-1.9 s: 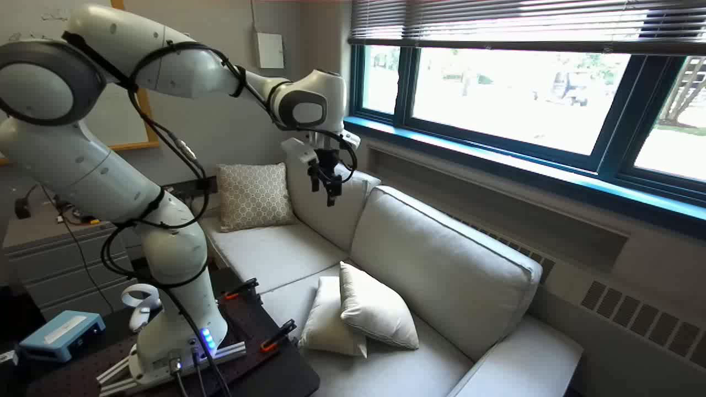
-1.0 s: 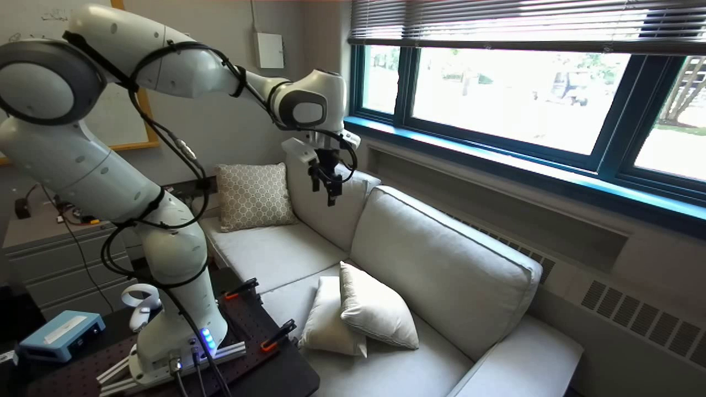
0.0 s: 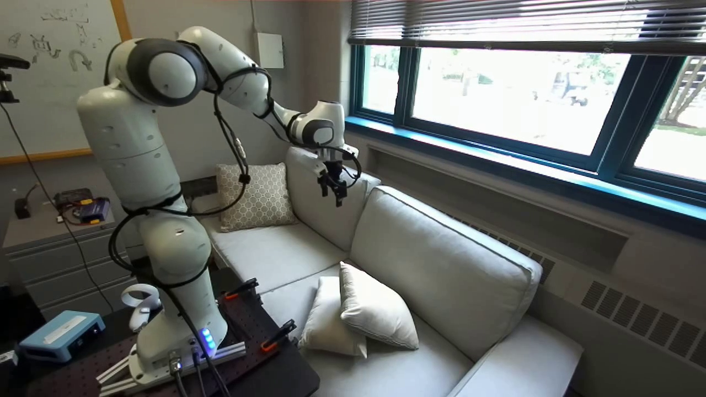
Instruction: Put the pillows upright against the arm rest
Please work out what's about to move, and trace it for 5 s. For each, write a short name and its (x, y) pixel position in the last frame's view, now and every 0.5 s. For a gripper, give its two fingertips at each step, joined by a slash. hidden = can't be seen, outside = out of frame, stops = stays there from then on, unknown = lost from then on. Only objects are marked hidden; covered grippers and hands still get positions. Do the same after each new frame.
gripper: (340, 206)/(326, 197) (349, 223)/(337, 219) (356, 240)/(343, 239) (345, 255)/(332, 255) (343, 272)/(327, 274) (354, 268)/(338, 274) (361, 247)/(345, 256) (359, 250)/(343, 258) (355, 258)/(339, 264) (355, 265)/(339, 270) (362, 274)/(346, 280)

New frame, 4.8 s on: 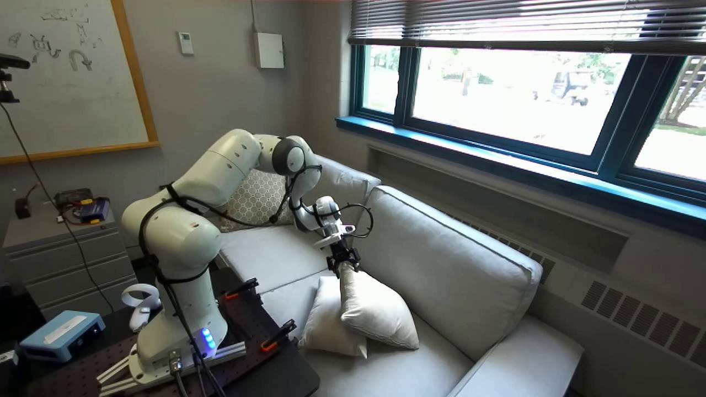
white textured pillow: (376, 308) (383, 305) (391, 301) (397, 319) (403, 341) (410, 353) (415, 364) (409, 378) (404, 385) stops
gripper: (358, 272)/(341, 277) (368, 274)/(358, 279) (385, 263)/(383, 264) (407, 287)/(406, 286) (411, 331)/(410, 329) (415, 348)/(415, 345) (434, 368)/(434, 366) outside/(413, 395) outside outside/(395, 395) (411, 357)/(411, 337)

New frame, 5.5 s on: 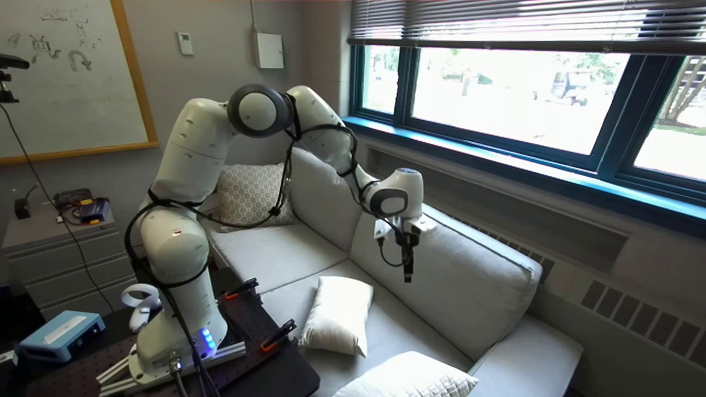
gripper: (409, 282)/(407, 268) (380, 214)/(376, 203) (361, 182)/(355, 173) (335, 199)/(326, 192) (335, 204)/(326, 197) (339, 216)/(330, 209) (336, 248)/(329, 240) (322, 259)/(311, 254) (313, 270)/(298, 269) (328, 282)/(313, 287) (339, 281)/(324, 292)

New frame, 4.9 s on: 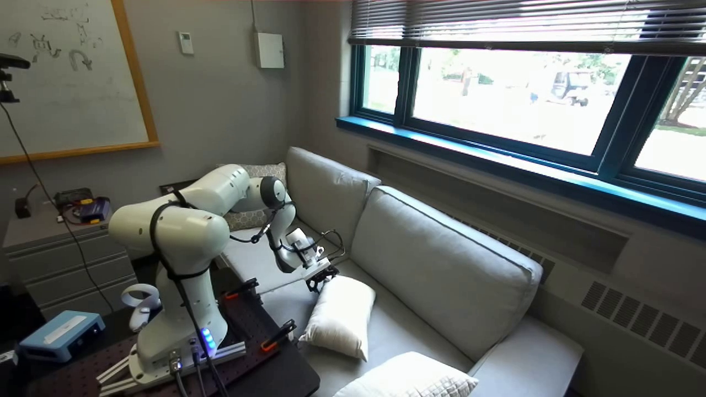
plain white pillow: (340, 316) (350, 312) (359, 308) (368, 307) (377, 309) (379, 314) (378, 321) (391, 330) (403, 327) (409, 322) (409, 321)
gripper: (336, 282)/(322, 292) (354, 271)/(347, 282) (363, 270)/(362, 272) (381, 265)/(380, 266) (398, 269)/(396, 269) (395, 275)/(394, 275) (394, 285)/(393, 284) (422, 305)/(420, 304) (440, 306)/(438, 306) (448, 297)/(447, 297) (412, 278)/(407, 277)

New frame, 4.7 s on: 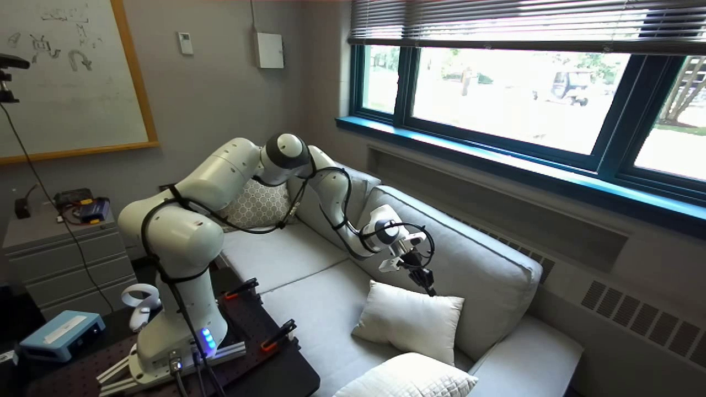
gripper: (436, 294)/(435, 294) (388, 259)/(379, 257) (352, 240)/(344, 234) (347, 243)/(341, 236) (351, 244)/(345, 238) (364, 260)/(362, 254) (366, 278)/(370, 271) (377, 282)/(383, 275) (374, 282)/(382, 273) (368, 269)/(376, 259) (364, 274)/(371, 263)

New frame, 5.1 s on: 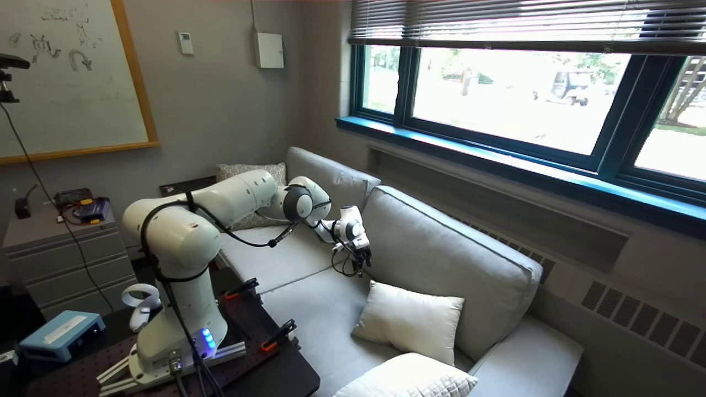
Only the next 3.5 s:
gripper: (362, 276)/(369, 266) (361, 293)/(368, 285) (381, 285)/(383, 278) (385, 279)/(386, 271) (385, 292)/(389, 283) (381, 302)/(387, 294) (387, 297)/(389, 294) (389, 301)/(389, 299)

